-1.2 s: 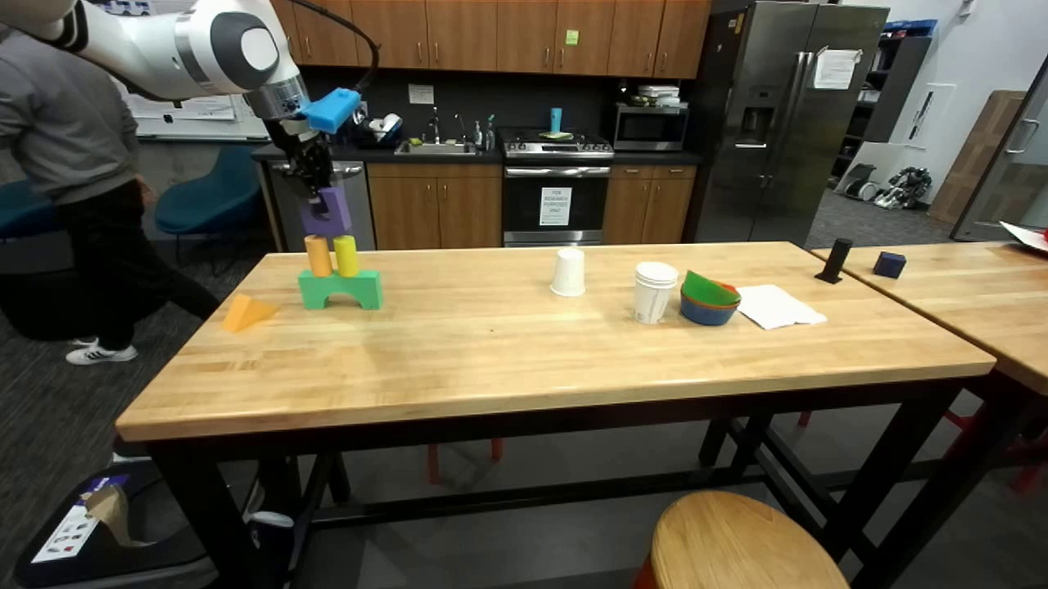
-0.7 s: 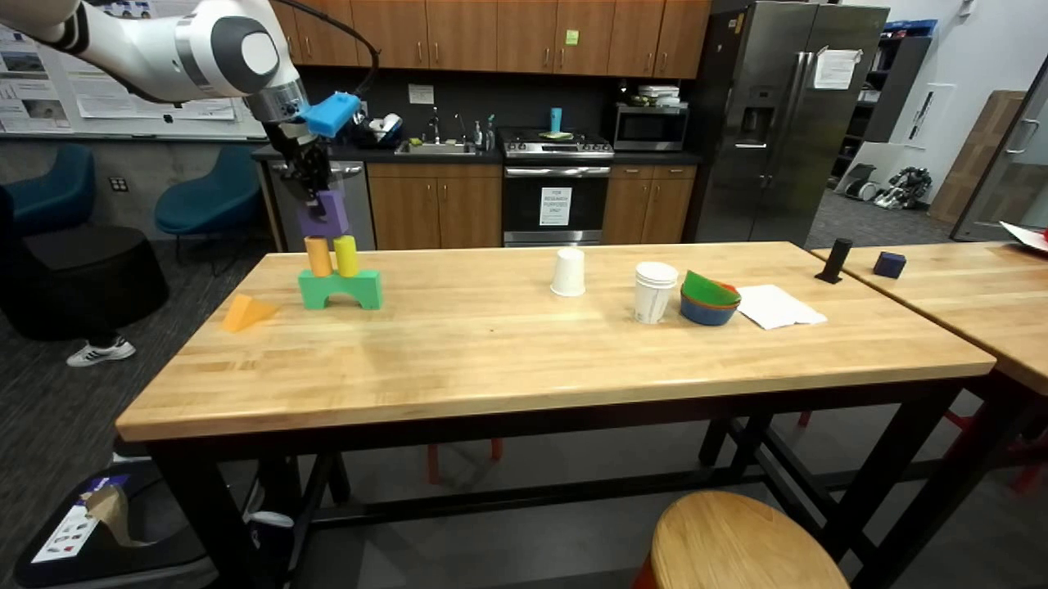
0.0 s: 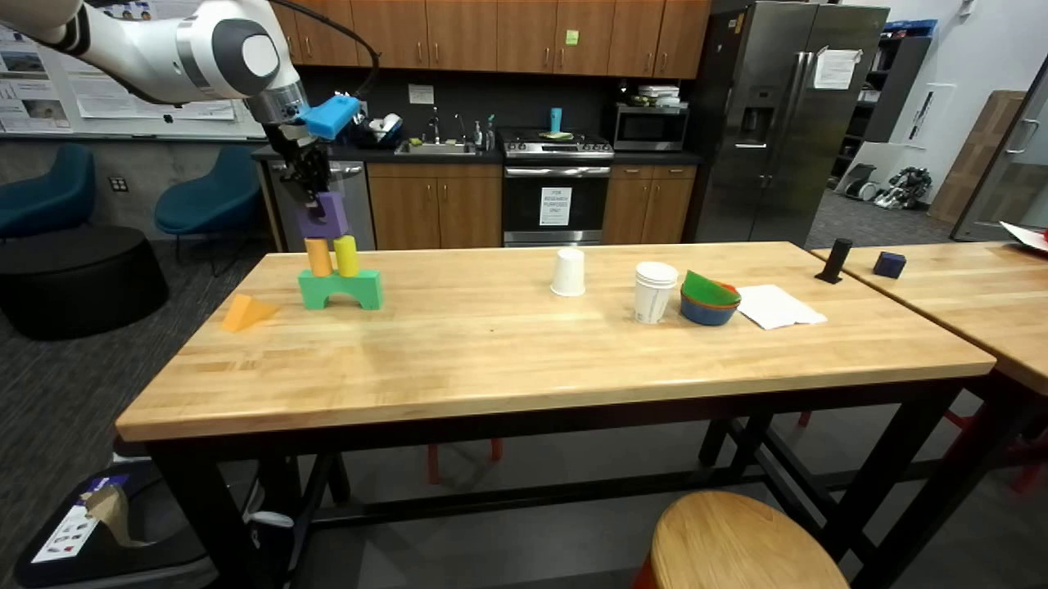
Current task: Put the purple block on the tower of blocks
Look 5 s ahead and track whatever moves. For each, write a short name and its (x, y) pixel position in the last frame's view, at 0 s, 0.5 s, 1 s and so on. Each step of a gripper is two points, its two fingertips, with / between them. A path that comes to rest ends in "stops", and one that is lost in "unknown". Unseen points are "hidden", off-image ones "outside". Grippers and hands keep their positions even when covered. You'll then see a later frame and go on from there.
gripper: (329, 207)/(321, 217) (330, 202)/(317, 219) (330, 196)/(314, 218) (330, 195)/(314, 217) (330, 194)/(314, 216) (331, 195)/(314, 218) (331, 195)/(314, 218) (331, 202)/(315, 225) (322, 176)/(308, 197) (314, 130)/(302, 152) (315, 132)/(303, 154)

